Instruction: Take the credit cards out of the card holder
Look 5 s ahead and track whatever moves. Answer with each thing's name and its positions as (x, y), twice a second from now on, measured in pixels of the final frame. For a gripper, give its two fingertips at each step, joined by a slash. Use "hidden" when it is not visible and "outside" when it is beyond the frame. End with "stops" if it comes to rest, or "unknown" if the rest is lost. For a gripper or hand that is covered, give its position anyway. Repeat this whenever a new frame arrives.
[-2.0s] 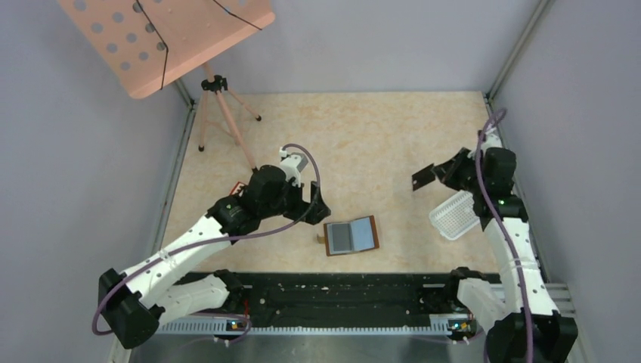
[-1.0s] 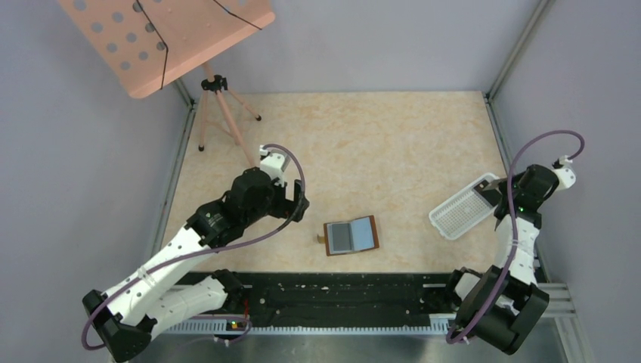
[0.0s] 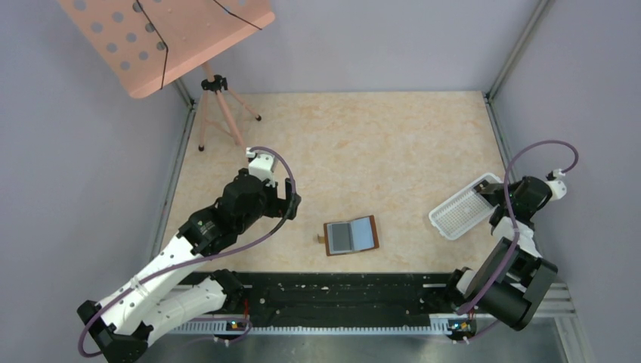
robot's left gripper: (270, 190)/(300, 198) (273, 191)/(302, 198) (275, 191)/(304, 198) (275, 191)/(303, 198) (281, 204)/(307, 204) (303, 232)/(320, 228) (314, 237)/(324, 233) (320, 239)/(320, 239) stops
robot's right gripper: (504, 187)/(504, 187) (502, 188)/(502, 188) (500, 192)/(502, 195) (504, 186)/(507, 192) (468, 169)/(474, 175) (378, 218)/(387, 221) (333, 231)/(352, 231) (335, 233)/(356, 232) (337, 232)/(353, 232) (341, 230)/(357, 230) (351, 227)/(368, 227)

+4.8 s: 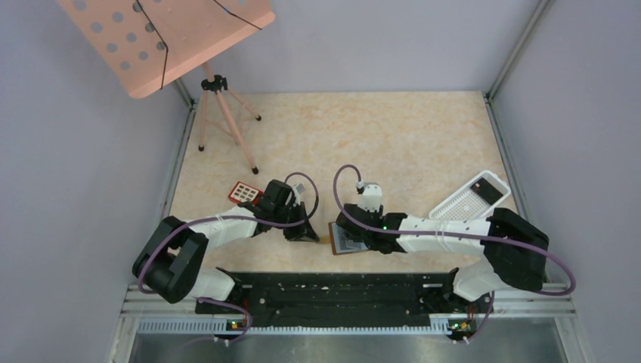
robot's left gripper: (318, 239)/(318, 239) (316, 238)/(316, 238) (318, 218)/(324, 216) (341, 223)/(347, 221) (348, 233)/(355, 231) (352, 233)/(358, 232) (352, 233)/(359, 232) (355, 233)/(360, 232) (358, 233)/(358, 233) (356, 234)/(356, 234) (351, 235)/(351, 235)
robot's right gripper: (346, 228)/(362, 228) (372, 222)/(388, 224) (368, 222)/(372, 222) (368, 231)/(371, 231) (370, 236)/(371, 236) stops

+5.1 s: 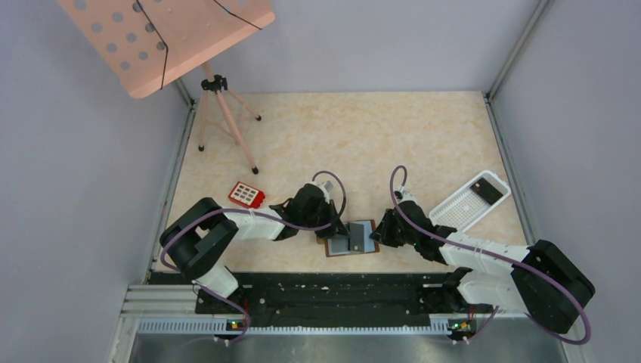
black credit card: (356, 238) (356, 238) (357, 238) (354, 238) (352, 238) (354, 238) (345, 233) (345, 236) (346, 241) (353, 239) (380, 207)
robot's left gripper: (350, 235)/(350, 235) (352, 235)/(352, 235) (352, 236)/(352, 236) (349, 234)/(349, 234) (347, 235)/(347, 235) (349, 234)/(349, 234) (340, 231)/(340, 231) (340, 233)/(340, 233) (341, 238)/(341, 238) (341, 240)/(341, 240) (323, 225)/(342, 231)
robot's right gripper: (371, 235)/(372, 236) (368, 232)/(368, 232) (363, 236)/(363, 236) (366, 235)/(366, 235) (368, 233)/(370, 234) (363, 234)/(366, 234) (358, 218)/(362, 217) (350, 220)/(356, 215) (346, 228)/(348, 224) (348, 229)/(348, 229) (376, 194)/(376, 194)

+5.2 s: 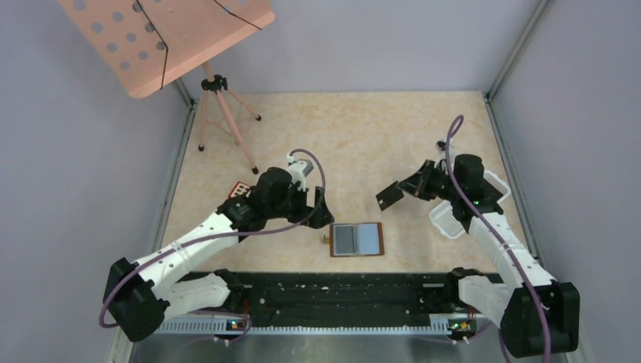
black credit card: (390, 196) (458, 182) (491, 192) stops
robot's left gripper: (310, 213)/(333, 219) (276, 201)/(305, 206) (265, 196)/(294, 203) (263, 194)/(293, 201) (262, 194)/(292, 201) (262, 194)/(292, 201) (261, 194)/(291, 200) (262, 194)/(292, 201) (263, 194)/(293, 201) (271, 201)/(300, 205) (299, 232)/(322, 232)
robot's right gripper: (396, 185)/(396, 185) (487, 172)/(487, 172) (511, 177)/(511, 177) (507, 180)/(507, 180) (502, 182)/(502, 182) (503, 183)/(503, 183) (503, 186)/(505, 188) (500, 190)/(503, 193) (502, 187)/(506, 192) (486, 164)/(491, 170) (389, 196)/(398, 199)

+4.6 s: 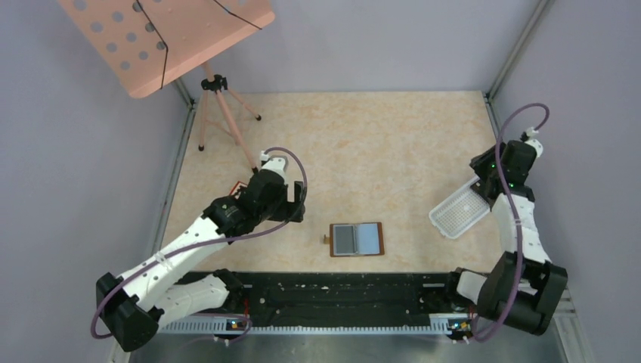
robot's left gripper: (276, 206)/(304, 209) (303, 236)/(325, 235) (316, 240)/(333, 239) (329, 240)/(329, 240) (333, 236)/(333, 236) (333, 235)/(333, 235) (332, 235)/(332, 235) (324, 239)/(324, 239) (320, 230)/(327, 230) (336, 233)/(343, 232) (345, 239)/(351, 238)
robot's right gripper: (474, 160)/(480, 165) (376, 211)/(387, 214) (357, 229)/(369, 231) (348, 229)/(367, 231) (345, 235)/(366, 235) (349, 235)/(361, 235) (353, 234)/(366, 234) (366, 232)/(379, 233) (370, 228)/(378, 228) (365, 229)/(370, 229) (371, 240)/(375, 240)

